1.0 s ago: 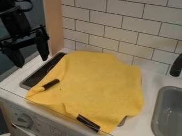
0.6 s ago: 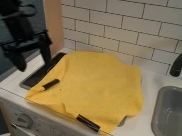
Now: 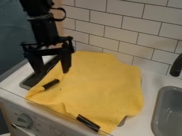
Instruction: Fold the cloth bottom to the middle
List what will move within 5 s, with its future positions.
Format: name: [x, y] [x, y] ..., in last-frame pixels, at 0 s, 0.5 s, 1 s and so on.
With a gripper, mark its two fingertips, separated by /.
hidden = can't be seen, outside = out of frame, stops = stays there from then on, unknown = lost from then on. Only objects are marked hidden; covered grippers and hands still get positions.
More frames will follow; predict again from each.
yellow cloth: [92, 88] [92, 88] [92, 88] [92, 88] [92, 88] [92, 88] [93, 87] [95, 80] stops
black robot gripper: [42, 78]/[66, 73] [36, 101]/[68, 95] [45, 111]/[75, 106] [51, 116]/[80, 112] [63, 114]/[77, 113] [67, 114]/[73, 114] [78, 102]/[83, 101] [88, 67]/[92, 66] [87, 61]/[91, 60] [84, 73]/[88, 71] [80, 72]/[89, 67]

